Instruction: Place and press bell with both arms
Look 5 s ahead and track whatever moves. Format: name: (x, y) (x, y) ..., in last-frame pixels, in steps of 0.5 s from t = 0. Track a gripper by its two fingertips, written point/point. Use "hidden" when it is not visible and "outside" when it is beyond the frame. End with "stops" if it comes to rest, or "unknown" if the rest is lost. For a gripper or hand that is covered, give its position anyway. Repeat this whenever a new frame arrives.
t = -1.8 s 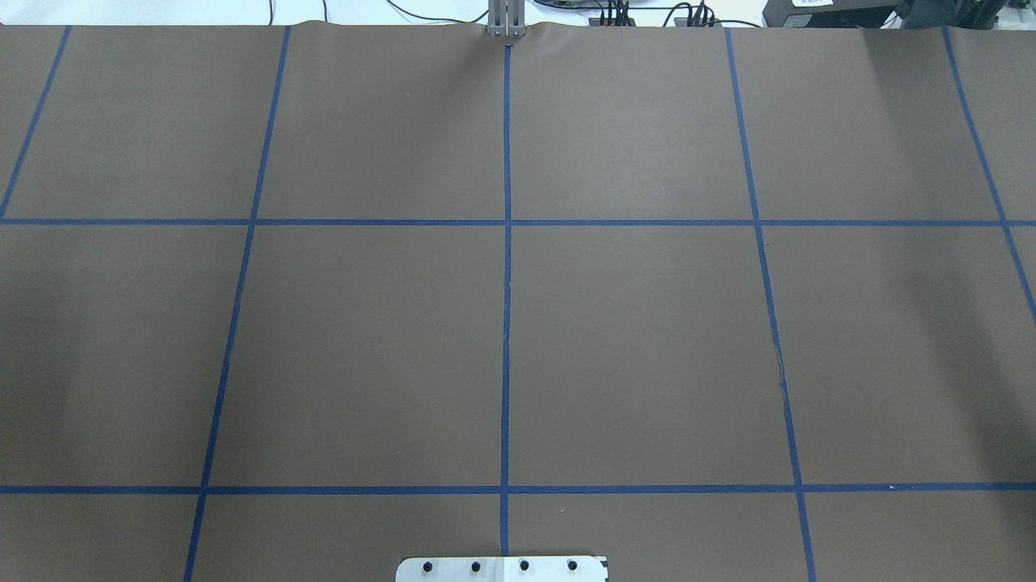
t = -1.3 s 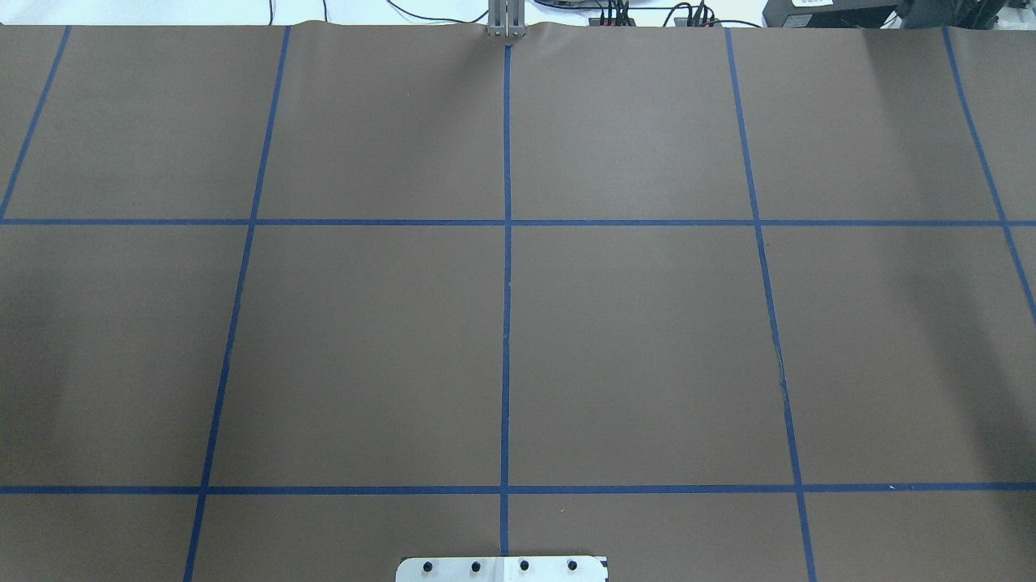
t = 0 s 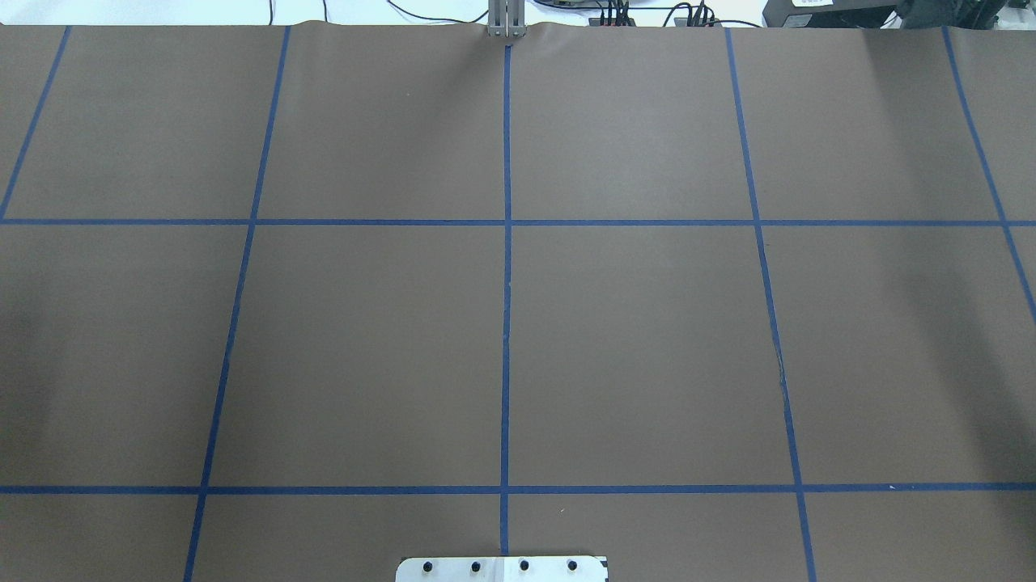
light blue bell: hidden hidden hidden hidden hidden (117, 367) (300, 314) (463, 294) (502, 319) (509, 322) (510, 322)
robot's left gripper: outside outside outside outside outside outside/(43, 423) (282, 321)/(330, 323) (442, 301)/(486, 302) (482, 333)/(523, 332) stops

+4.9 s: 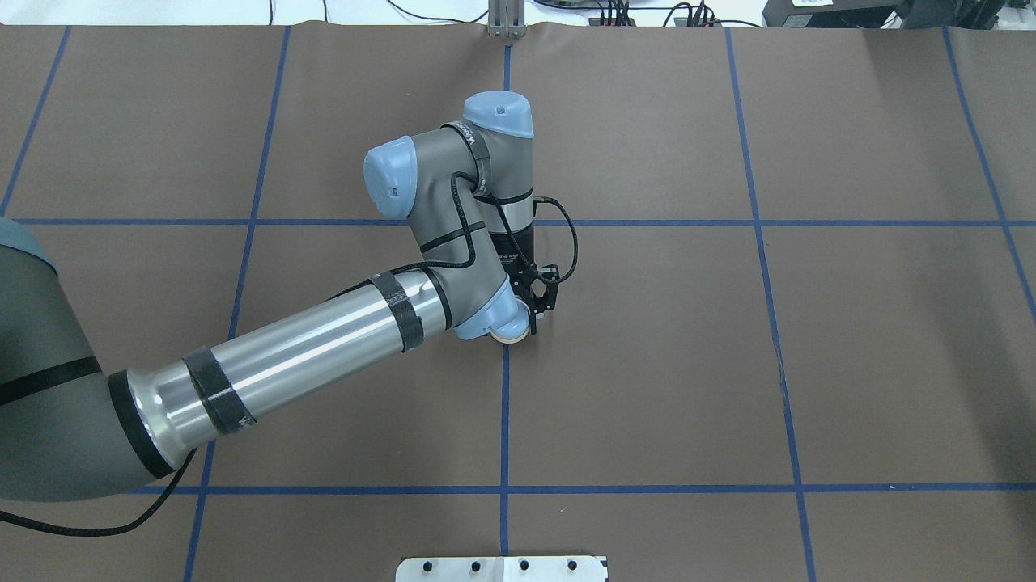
robot's left gripper: (489, 333)/(531, 331) (487, 332)/(536, 330) (479, 303)/(539, 300) (359, 265)/(423, 257) (151, 243)/(214, 238) outside/(53, 238) outside stops
robot's right gripper: outside outside outside (993, 225)/outside (762, 222)/(827, 223) (597, 297)/(642, 297) (540, 316)/(540, 316) (520, 311)/(520, 311) (513, 311)/(513, 311) (507, 311)/(507, 311) (507, 303)/(507, 303)

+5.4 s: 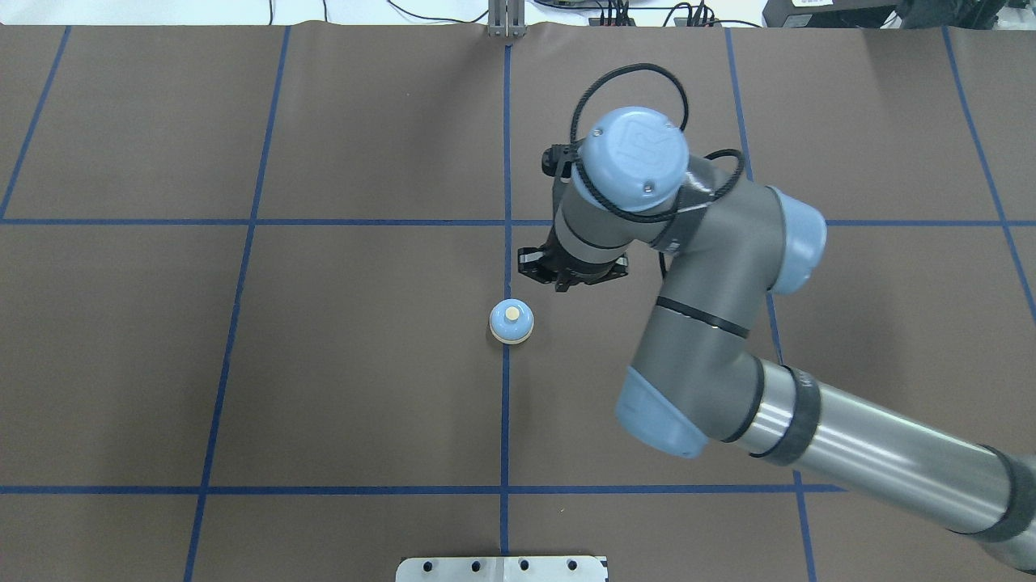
robot's right gripper: (559, 284)/(559, 284) (708, 253)/(723, 252) (882, 235)/(944, 227) outside outside outside outside outside outside outside outside

